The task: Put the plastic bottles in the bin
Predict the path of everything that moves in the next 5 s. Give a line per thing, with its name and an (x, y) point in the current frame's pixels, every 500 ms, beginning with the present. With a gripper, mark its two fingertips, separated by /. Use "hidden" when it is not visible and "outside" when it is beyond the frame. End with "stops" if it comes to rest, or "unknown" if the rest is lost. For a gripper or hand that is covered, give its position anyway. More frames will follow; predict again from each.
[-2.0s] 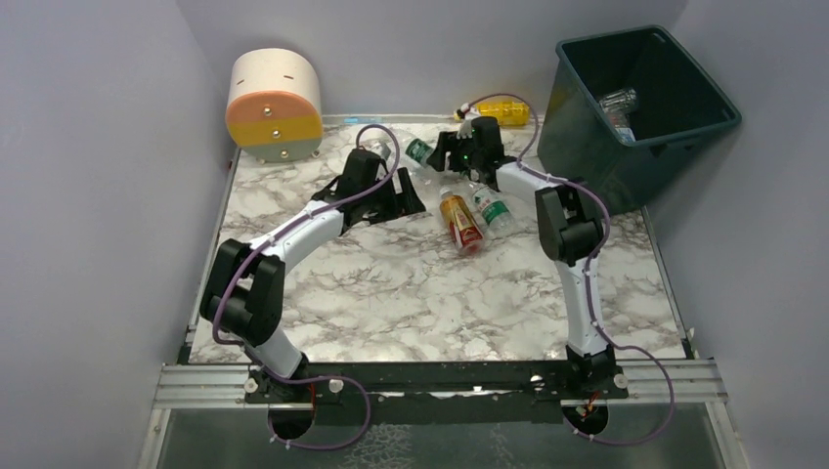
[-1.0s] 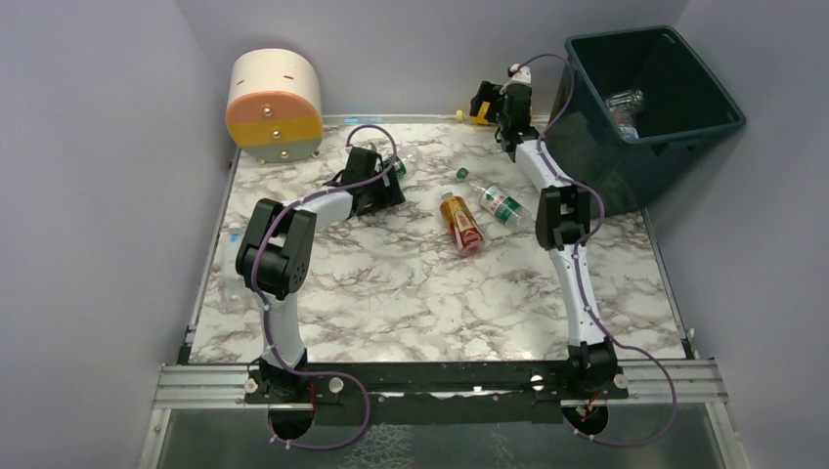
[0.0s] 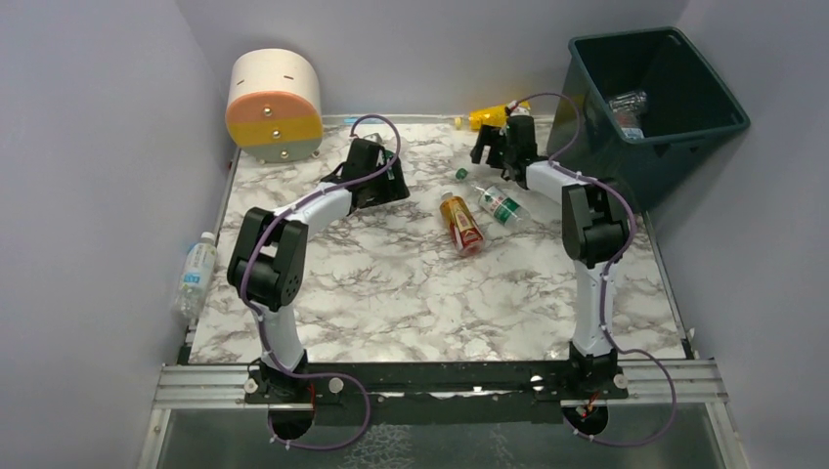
yellow juice bottle: (496, 115) (496, 114) (493, 114) (493, 114) (492, 114) (494, 114) (494, 114) (494, 114) (493, 114) (492, 114) (472, 127)
clear bottle with green label: (495, 200) (494, 201) (494, 201) (494, 201) (494, 201) (494, 201) (492, 203) (490, 207) (488, 211) stops
left gripper: (396, 159)/(409, 196) (399, 156)/(412, 194) (403, 155)/(416, 193) (408, 155)/(421, 194) (412, 157)/(425, 196) (413, 157)/(426, 195) (415, 156)/(428, 195) (418, 156)/(431, 195) (421, 156)/(434, 195) (425, 157)/(437, 196) (426, 165)/(437, 203)
right gripper: (473, 161)/(484, 127) (469, 126)/(479, 93) (475, 116)/(486, 85) (479, 150)/(490, 116) (477, 109)/(490, 74) (478, 105)/(490, 72) (483, 116)/(494, 84) (488, 119)/(499, 88) (493, 123)/(505, 91) (499, 127)/(510, 95) (474, 148)/(495, 120)

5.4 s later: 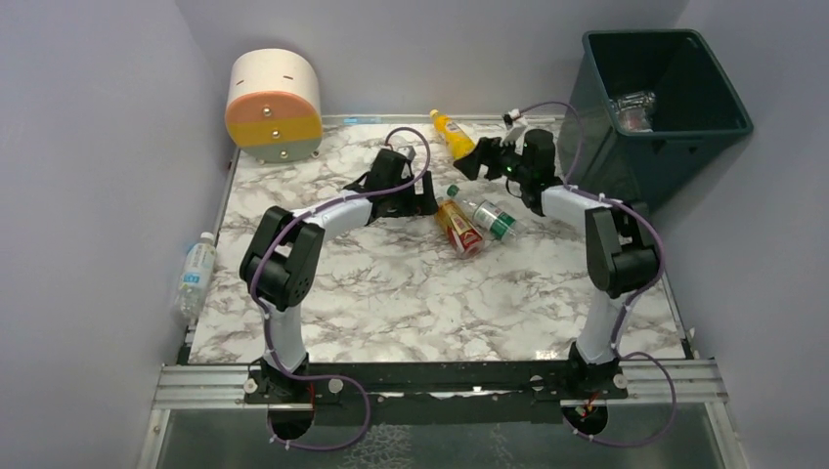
yellow juice bottle: (456, 137) (417, 141) (417, 143) (417, 143) (414, 144) (417, 141) (418, 140) (419, 137) (422, 132) (415, 139) (426, 155)
clear bottle with green label: hidden hidden (374, 178) (374, 178) (374, 178) (361, 172) (355, 170) stops
left gripper: (427, 172)/(437, 210) (413, 153)/(427, 190) (396, 108)/(412, 146) (408, 116)/(422, 153) (418, 113)/(426, 148) (417, 126)/(429, 151) (413, 134)/(427, 152) (410, 139)/(426, 159) (408, 145)/(429, 172) (380, 167)/(420, 189) (389, 177)/(429, 202)
right gripper: (455, 165)/(482, 140) (456, 123)/(483, 96) (437, 120)/(456, 87) (431, 142)/(449, 108) (448, 148)/(469, 114) (457, 158)/(482, 123) (461, 166)/(487, 131) (464, 167)/(495, 133) (468, 166)/(506, 133) (466, 180)/(523, 144) (459, 176)/(519, 135)

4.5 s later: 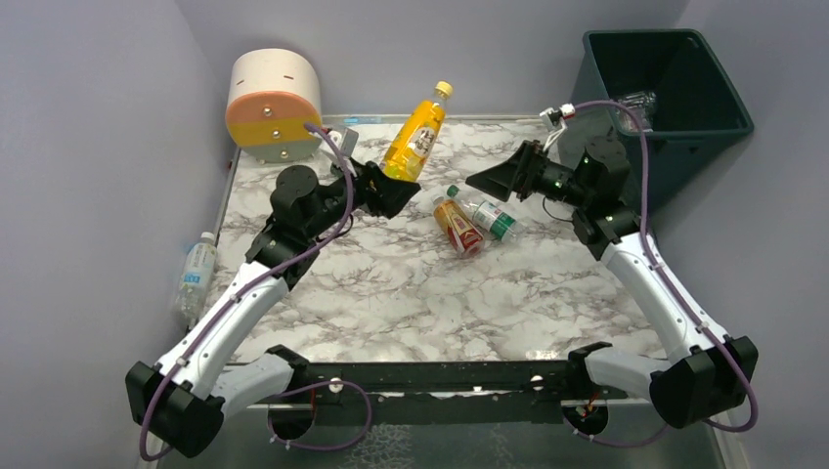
yellow juice bottle: (414, 139) (426, 155) (444, 165) (451, 168) (460, 146) (470, 118) (554, 56) (598, 40) (642, 25) (640, 59) (633, 110)
left gripper: (380, 167)/(420, 189) (389, 178)/(429, 202) (404, 183)/(443, 209) (410, 185)/(449, 212) (404, 184)/(444, 212) (395, 183)/(438, 212) (394, 183)/(435, 214) (398, 183)/(438, 216) (403, 184)/(440, 219) stops
right gripper: (466, 180)/(523, 144) (459, 176)/(519, 135) (453, 163)/(502, 133) (450, 160)/(497, 131) (459, 135)/(505, 109) (470, 104)/(516, 82) (550, 46)/(594, 26) (589, 41)/(620, 16) (627, 36)/(646, 7) (632, 45)/(658, 4) (620, 48)/(654, 3)

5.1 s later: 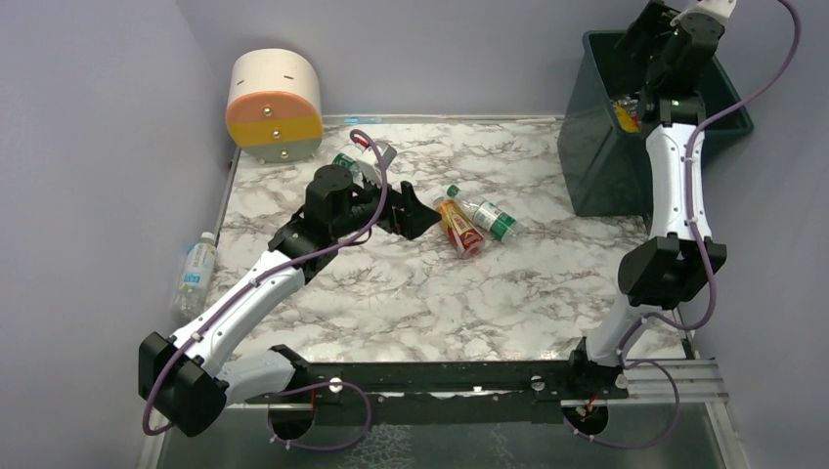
amber bottle with red label: (457, 225) (457, 225) (457, 225) (457, 225) (457, 226) (457, 227) (456, 229) (454, 222) (453, 199) (457, 162) (477, 116)
right gripper: (617, 48)/(653, 3) (500, 79)/(530, 45) (446, 148)/(464, 112) (436, 194)/(442, 155) (434, 212)/(433, 174) (433, 216)/(430, 181) (433, 220)/(428, 188) (433, 216)/(426, 183) (433, 193)/(429, 156) (437, 158)/(440, 122) (457, 122)/(461, 85)

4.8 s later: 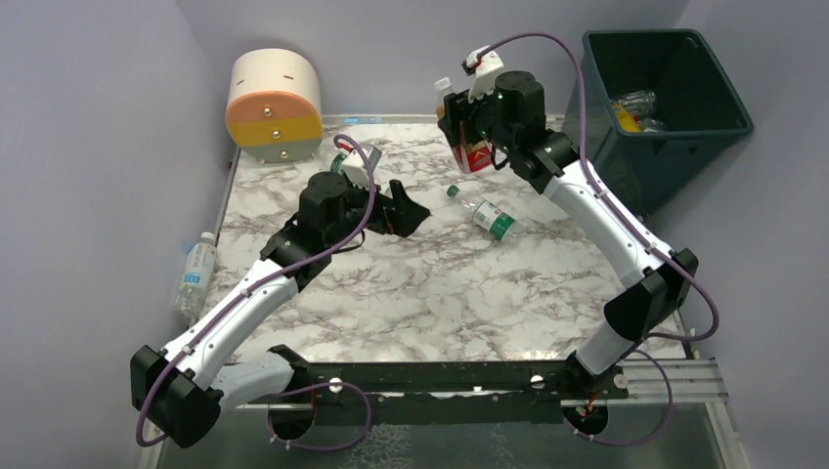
amber bottle with red label: (464, 131) (504, 84) (567, 53) (628, 54) (633, 72) (627, 83) stops
right gripper: (444, 133)/(451, 97) (483, 99)/(483, 58) (548, 66)/(550, 24) (616, 47)/(632, 5) (623, 49)/(650, 4) (620, 51)/(653, 3) (551, 54)/(577, 8) (495, 96)/(511, 54) (478, 162)/(485, 122) (472, 197)/(474, 157) (466, 210)/(460, 173)

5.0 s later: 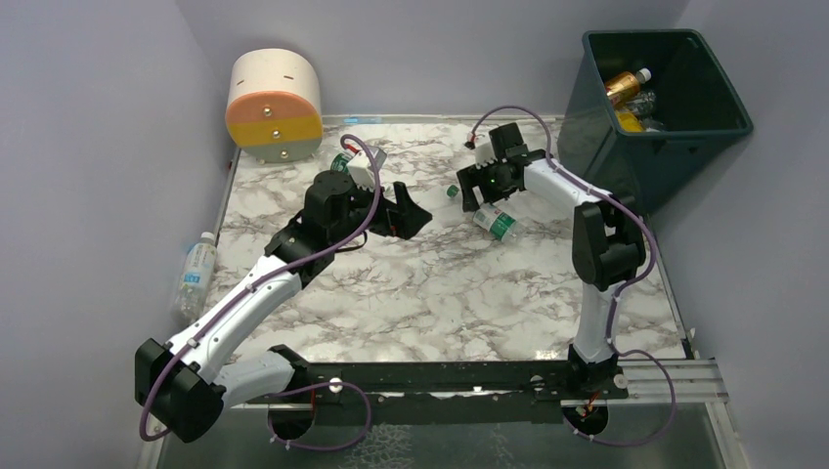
clear bottle with green label: (486, 215) (488, 209) (488, 192) (492, 152) (508, 92) hidden hidden (643, 59) (622, 80) (632, 105) (632, 104)
left gripper: (398, 183)/(433, 216) (396, 183)/(432, 217) (396, 184)/(432, 217) (396, 184)/(431, 218) (396, 185)/(431, 219) (396, 186)/(430, 220) (395, 185)/(429, 219) (395, 185)/(429, 219) (395, 185)/(429, 219) (402, 163)/(426, 201) (371, 128)/(390, 169)
right gripper: (466, 210)/(460, 172) (468, 210)/(461, 174) (468, 190)/(464, 154) (472, 151)/(471, 112) (493, 102)/(491, 58) (543, 62)/(548, 20) (627, 39)/(644, 4) (636, 43)/(662, 4) (623, 48)/(657, 5) (596, 47)/(612, 10) (484, 111)/(521, 84)

